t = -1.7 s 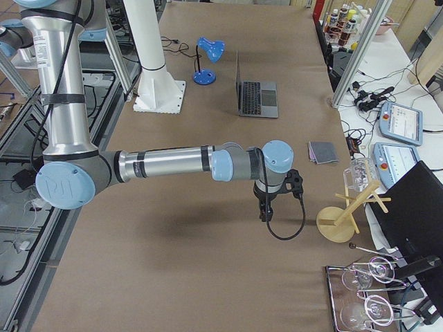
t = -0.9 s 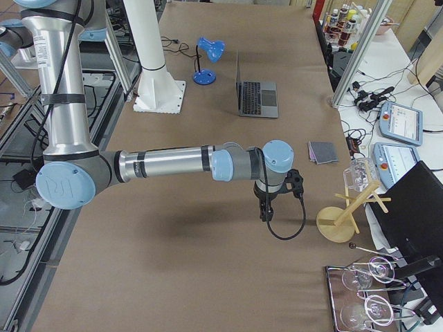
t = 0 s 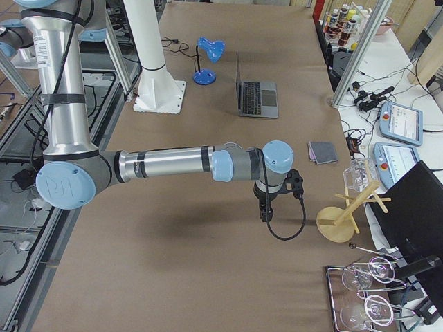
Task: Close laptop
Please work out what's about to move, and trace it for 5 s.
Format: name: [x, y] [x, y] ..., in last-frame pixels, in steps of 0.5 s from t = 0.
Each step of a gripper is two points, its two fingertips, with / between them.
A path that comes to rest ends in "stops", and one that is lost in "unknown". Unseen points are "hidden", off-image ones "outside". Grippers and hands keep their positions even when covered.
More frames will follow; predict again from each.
left gripper: [265, 221]/[265, 219] [266, 221]/[266, 218] [266, 221]/[266, 218] [267, 217]/[267, 214] [273, 187]/[273, 185] [279, 158]/[279, 156] [265, 133]/[266, 131] [248, 109]/[248, 107] [233, 95]/[234, 93] [223, 93]/[225, 90] [219, 94]/[221, 92]
right gripper: outside outside outside outside outside [268, 15]/[268, 13] [265, 20]/[265, 19] [261, 27]/[261, 26] [252, 36]/[252, 35] [242, 44]/[242, 42] [236, 49]/[236, 47]

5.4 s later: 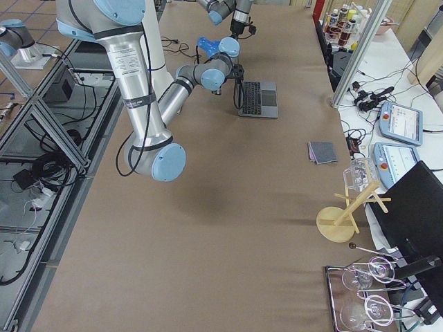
left gripper: [216, 95]/[217, 93] [217, 94]/[218, 91] [222, 90]/[223, 88] [231, 88]/[232, 86] [243, 88]/[244, 86] [254, 88]/[255, 86] [263, 93]/[264, 91] [270, 101]/[270, 99] [273, 102]/[274, 99] [275, 101]/[276, 99] [278, 100]/[279, 98]
right gripper: [231, 53]/[231, 52] [229, 56]/[229, 54] [231, 59]/[231, 57] [235, 61]/[235, 59] [244, 62]/[244, 61] [252, 63]/[252, 62] [259, 68]/[259, 66] [265, 75]/[265, 74] [267, 73]/[267, 71] [269, 69]/[269, 68] [270, 65]/[270, 64]

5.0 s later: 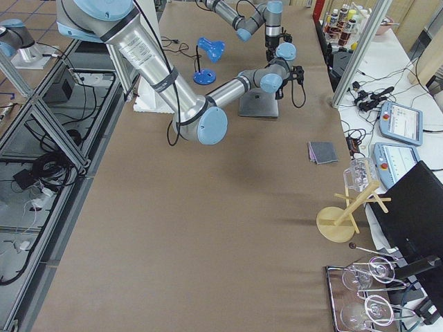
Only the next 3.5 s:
left gripper: [278, 100]/[279, 98] [290, 136]/[292, 134] [284, 179]/[286, 177] [274, 203]/[276, 200] [264, 219]/[265, 216] [261, 219]/[261, 216] [257, 219]/[257, 216] [253, 219]/[253, 216]
right gripper: [270, 65]/[270, 64] [276, 37]/[276, 36] [270, 15]/[270, 14] outside outside outside outside outside

